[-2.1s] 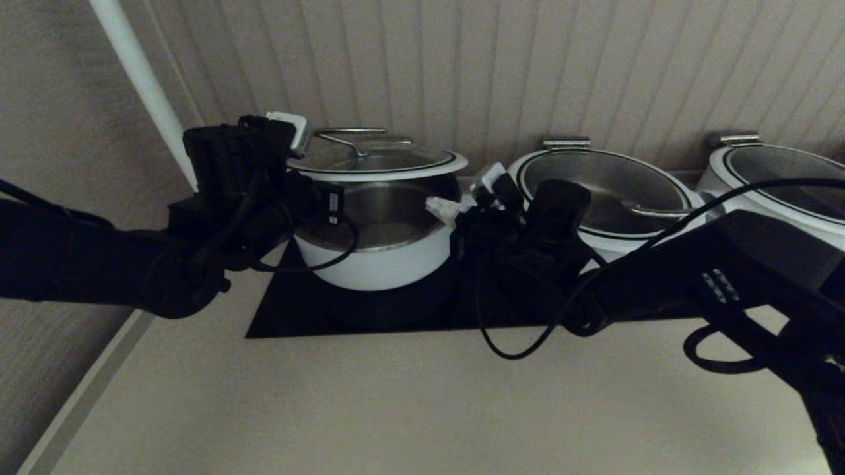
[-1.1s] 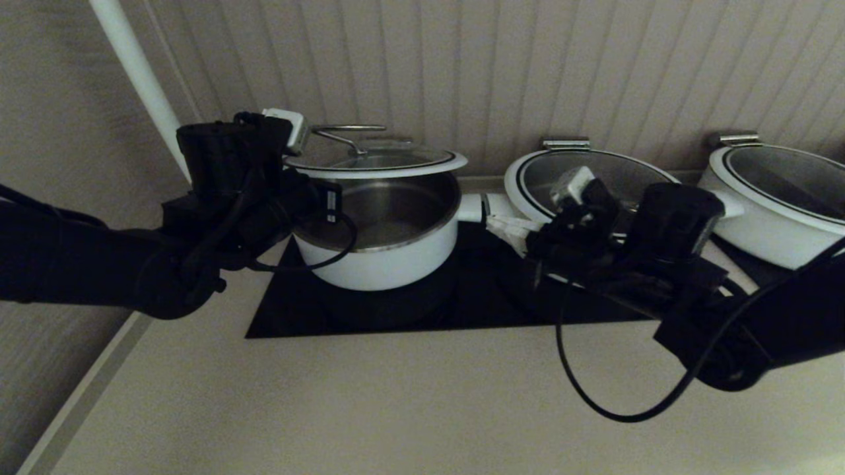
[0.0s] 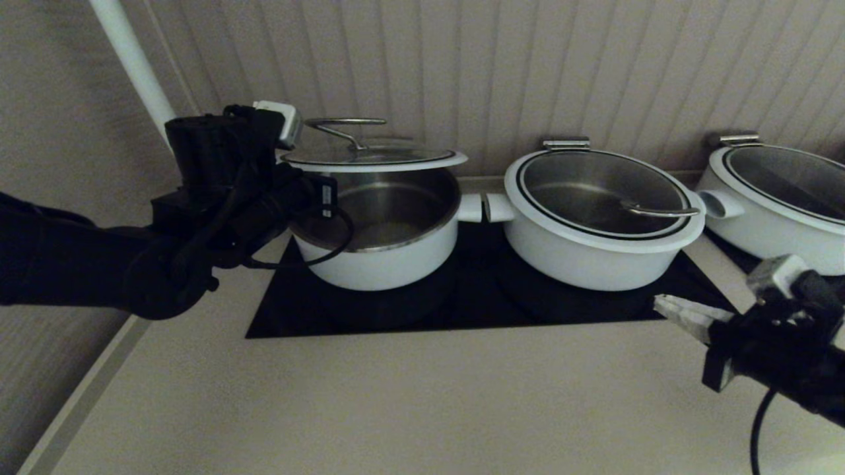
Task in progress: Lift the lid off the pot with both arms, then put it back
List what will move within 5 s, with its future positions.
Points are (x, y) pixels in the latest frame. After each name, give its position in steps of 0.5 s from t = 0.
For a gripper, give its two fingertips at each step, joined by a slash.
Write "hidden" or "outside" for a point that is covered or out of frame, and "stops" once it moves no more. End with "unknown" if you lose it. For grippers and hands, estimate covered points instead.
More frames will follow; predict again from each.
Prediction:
glass pot lid with metal handle: (375, 157) (375, 156) (374, 154) (374, 152) (374, 152) (374, 152) (374, 152) (374, 152) (374, 149) (372, 139) (371, 132)
robot's left gripper: (324, 171)/(326, 172) (322, 169)/(324, 169) (320, 165)/(322, 166) (317, 163)/(319, 163) (317, 164)/(319, 164) (315, 164)/(317, 164) (315, 164)/(317, 164) (315, 164)/(318, 164) (316, 162)/(318, 162) (315, 143)/(317, 143) (320, 133)/(323, 133)
robot's right gripper: (650, 301)/(652, 299) (725, 347)/(728, 346) (749, 386)/(752, 385) (782, 469)/(785, 468) outside outside outside outside outside stops

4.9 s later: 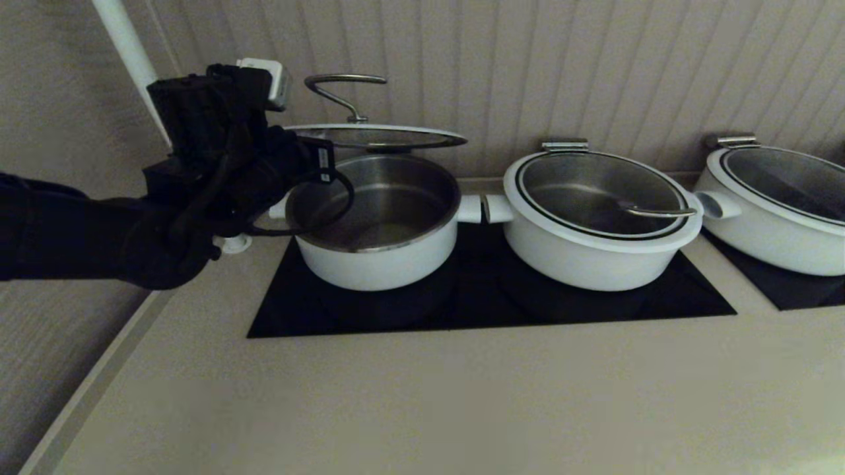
glass pot lid with metal handle: (371, 135) (370, 126) (369, 116) (368, 110) (367, 100) (367, 89) (366, 77) stops
robot's left gripper: (319, 135)/(321, 136) (320, 122)/(322, 122) (317, 98)/(319, 99) (324, 98)/(326, 98) (328, 80)/(330, 80) (329, 56)/(331, 56) (329, 34)/(332, 34) (332, 30)/(334, 30) (331, 39)/(334, 39) (328, 54)/(330, 54) (329, 90)/(332, 90)

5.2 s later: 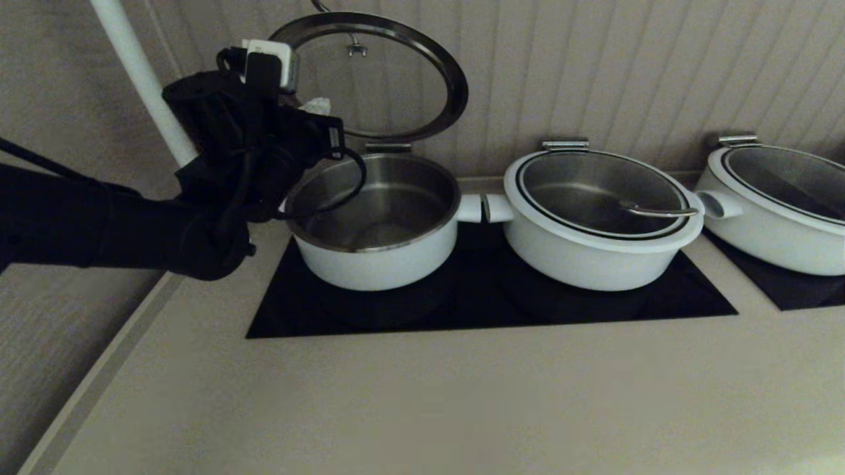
robot's left gripper: (325, 104)/(327, 104) (305, 114)/(307, 115) (282, 134)/(284, 134) (249, 141)/(252, 141) (214, 168)/(217, 169) (204, 162)/(207, 163) (224, 88)/(227, 89) (253, 23)/(256, 24) outside outside (323, 13)/(325, 14)

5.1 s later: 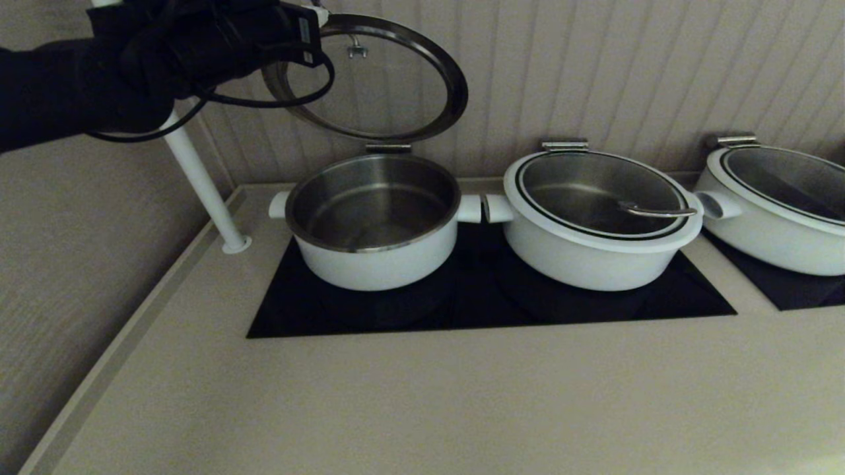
robot's left gripper: (323, 18)/(326, 18) (312, 21)/(314, 22) (296, 2)/(298, 2) (311, 16)/(313, 17) (306, 31)/(307, 31) (302, 36)/(304, 36) (293, 37)/(295, 38) (286, 37)/(289, 37) (281, 48)/(283, 49) (270, 11)/(272, 11) (279, 18)/(281, 18)

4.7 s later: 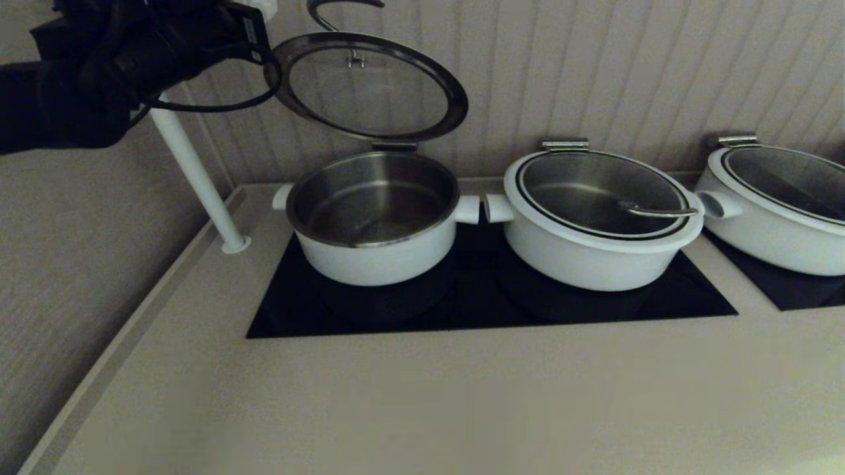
glass pot lid with metal handle: (367, 86) (367, 86) (367, 86) (367, 86) (367, 89) (367, 96) (367, 103) (367, 109) (367, 115) (367, 119) (367, 121)
robot's left gripper: (273, 10)/(275, 10) (282, 18)/(284, 19) (286, 16)/(288, 17) (298, 27)/(300, 28) (305, 37)/(307, 37) (304, 66)/(305, 66) (298, 68)/(300, 69) (292, 74)/(294, 75) (291, 85)/(293, 86) (290, 98)/(292, 98) (288, 109)/(290, 110)

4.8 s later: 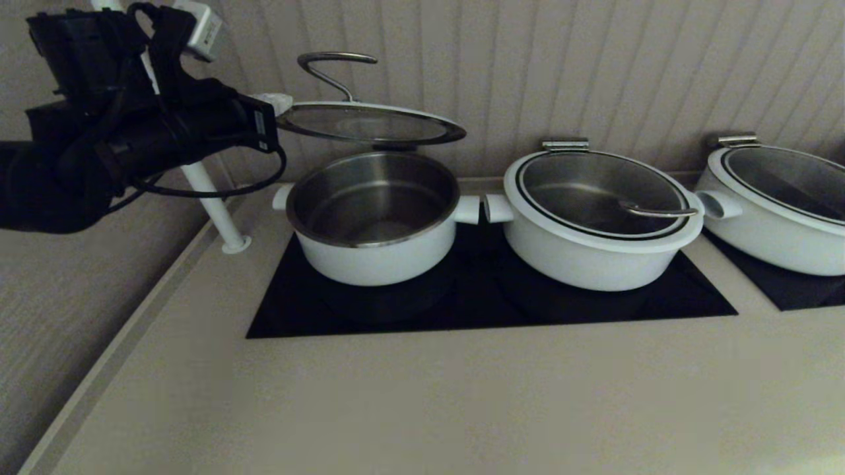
glass pot lid with metal handle: (367, 121) (367, 121) (367, 121) (367, 121) (367, 123) (368, 132) (368, 139) (368, 142) (369, 146) (370, 151) (372, 158)
robot's left gripper: (289, 102)/(291, 103) (287, 118)/(289, 118) (283, 101)/(285, 101) (288, 90)/(290, 90) (294, 99)/(296, 100) (298, 111)/(300, 112) (297, 133)/(299, 133) (294, 137)/(296, 138) (295, 139)/(297, 140) (299, 144)/(301, 145) (302, 153)/(304, 153)

